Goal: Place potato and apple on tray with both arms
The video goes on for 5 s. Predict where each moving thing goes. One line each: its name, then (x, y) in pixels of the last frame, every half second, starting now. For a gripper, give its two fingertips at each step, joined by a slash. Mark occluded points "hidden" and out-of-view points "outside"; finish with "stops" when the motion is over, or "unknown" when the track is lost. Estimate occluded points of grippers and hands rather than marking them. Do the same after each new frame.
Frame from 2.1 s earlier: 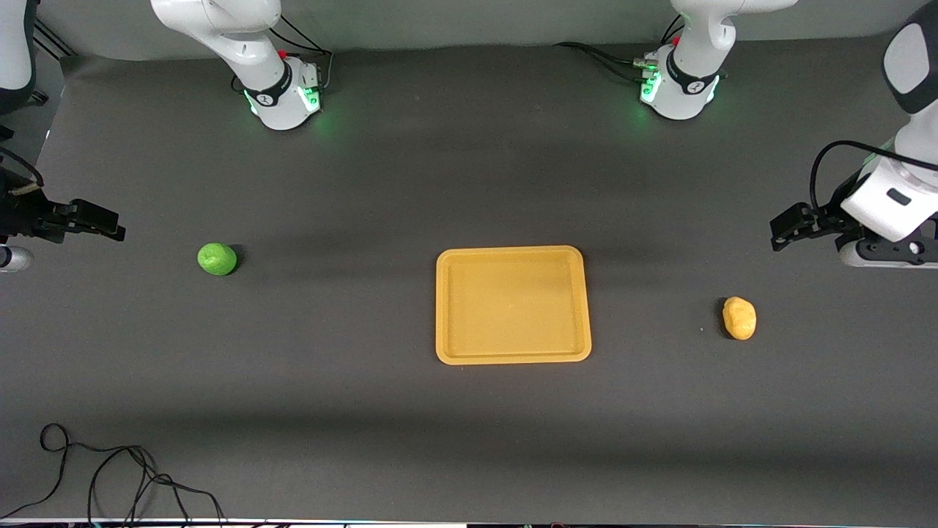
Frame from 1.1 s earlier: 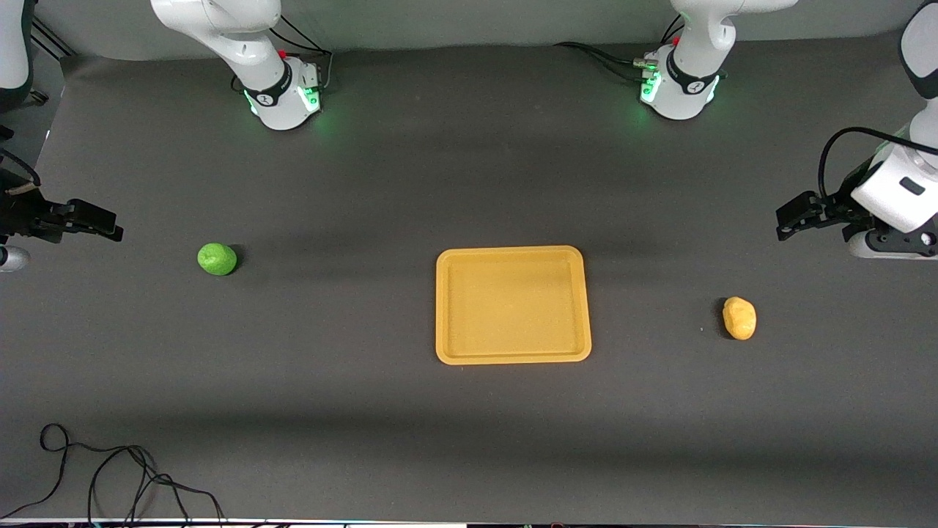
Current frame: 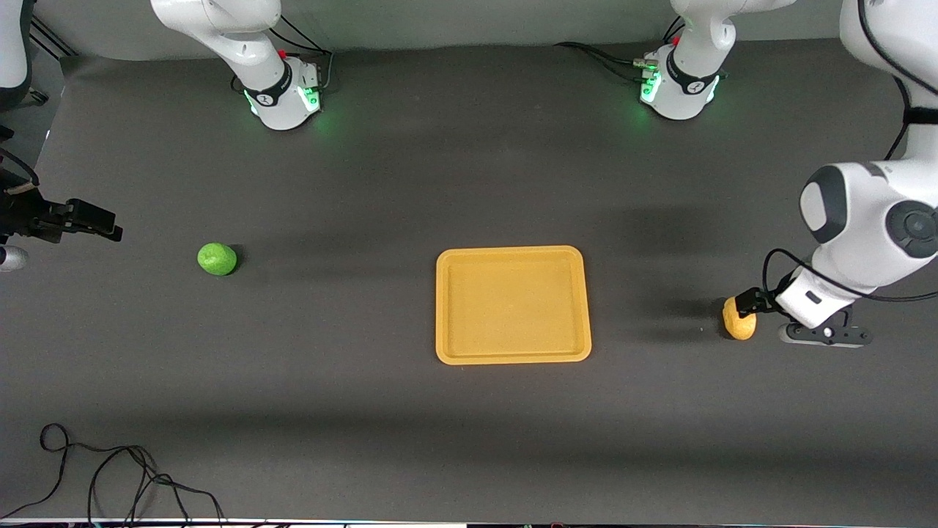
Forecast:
yellow potato: (739, 318) (739, 318) (739, 320) (720, 325) (632, 315) hidden hidden hidden (563, 301) stops
robot's left gripper: (742, 314)/(789, 317) (740, 320)/(783, 322) (724, 313)/(757, 315) (712, 321)/(739, 321) (605, 308)/(632, 304) (552, 298)/(577, 294) (552, 298)/(576, 294) (546, 304)/(582, 296) (570, 321)/(613, 309) (684, 300)/(737, 292) (721, 282)/(776, 275)
robot's right gripper: (62, 237)/(117, 236) (62, 237)/(117, 236) (62, 237)/(118, 235) (57, 237)/(113, 233) (59, 239)/(115, 231) (60, 239)/(116, 232) (62, 240)/(118, 233) (30, 215)/(84, 210) (44, 165)/(93, 160) (82, 169)/(128, 163) (130, 220)/(173, 216)

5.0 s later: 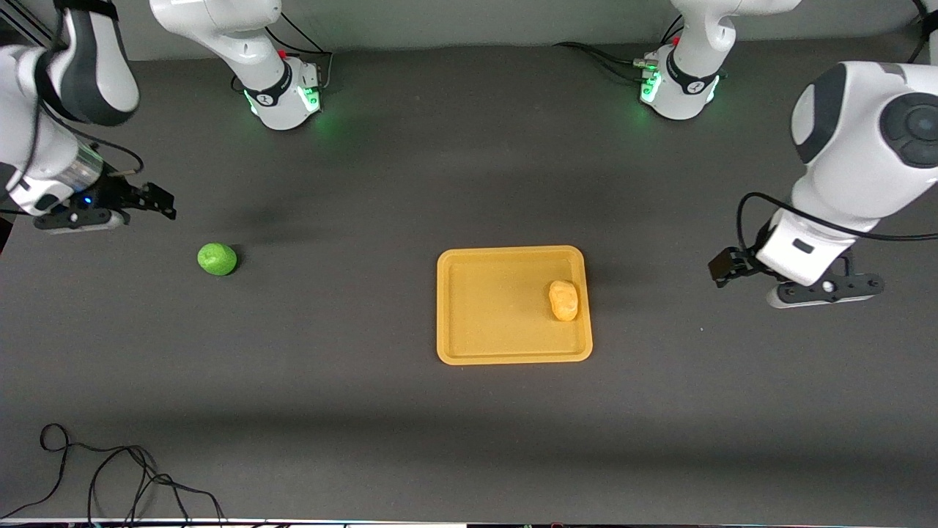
green apple: (217, 260) (216, 261) (215, 262) (212, 266) (204, 281) (224, 296) (390, 302) (486, 298) (504, 302) stops
robot's left gripper: (721, 282)/(776, 275) (754, 264)/(812, 262) (773, 234)/(832, 236) (779, 228)/(838, 232) stops
robot's right gripper: (130, 220)/(173, 216) (173, 253)/(211, 251) (195, 259)/(231, 258) (195, 266)/(224, 266) (116, 274)/(152, 271) (202, 296)/(244, 295) (377, 295)/(416, 304) (481, 290)/(515, 297) (490, 304)/(521, 309) stops

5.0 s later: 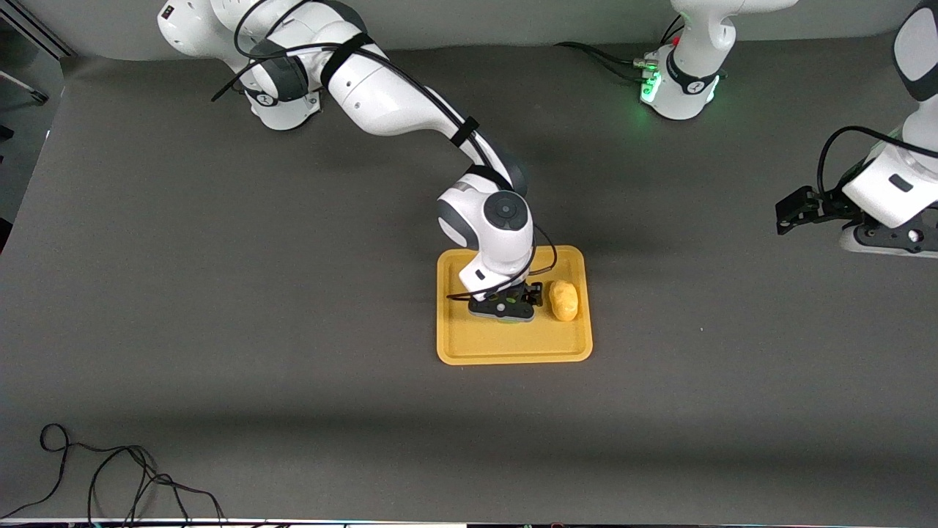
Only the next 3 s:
robot's left gripper: (781, 230)/(842, 234) (786, 224)/(848, 229) (793, 219)/(854, 225) (801, 219)/(862, 224) stops
robot's right gripper: (487, 304)/(525, 309) (488, 298)/(529, 304) (444, 264)/(492, 276) (290, 250)/(345, 263) (126, 233)/(180, 240) (68, 222)/(119, 226) (71, 223)/(123, 226)

